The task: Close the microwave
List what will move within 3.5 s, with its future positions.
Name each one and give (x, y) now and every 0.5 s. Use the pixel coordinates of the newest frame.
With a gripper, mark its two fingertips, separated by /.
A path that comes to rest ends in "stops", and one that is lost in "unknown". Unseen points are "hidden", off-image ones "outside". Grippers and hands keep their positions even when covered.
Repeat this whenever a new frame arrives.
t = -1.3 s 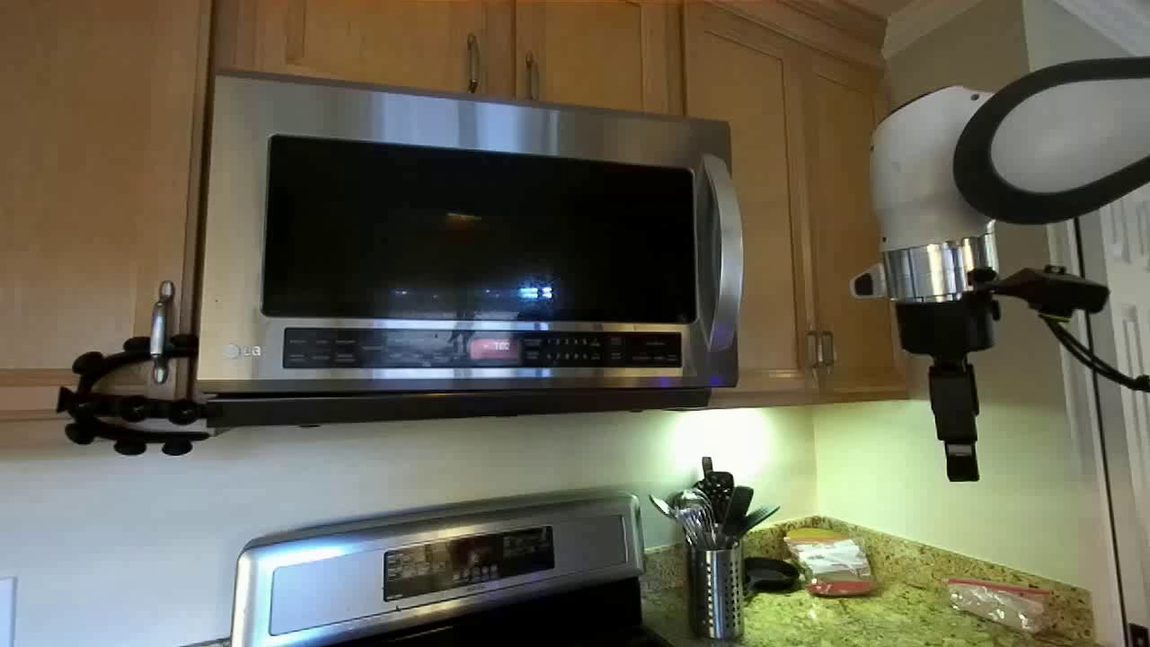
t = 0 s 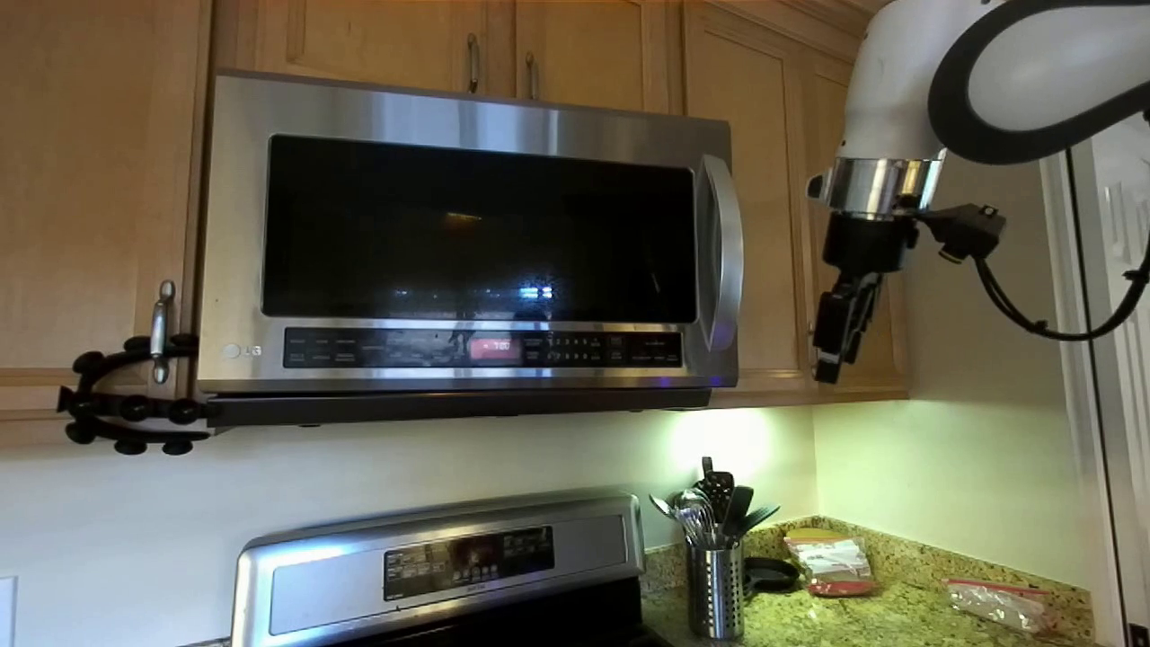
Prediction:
stainless steel microwave door: (474, 244) (474, 244) (471, 247) (464, 252) (457, 255) stops
robot gripper: (825, 381)/(845, 363) (759, 332)/(770, 318) (721, 320)/(730, 310) (693, 321)/(701, 314) (676, 344)/(683, 336) (669, 354)/(678, 347) (683, 378)/(695, 371) (701, 406)/(716, 399)

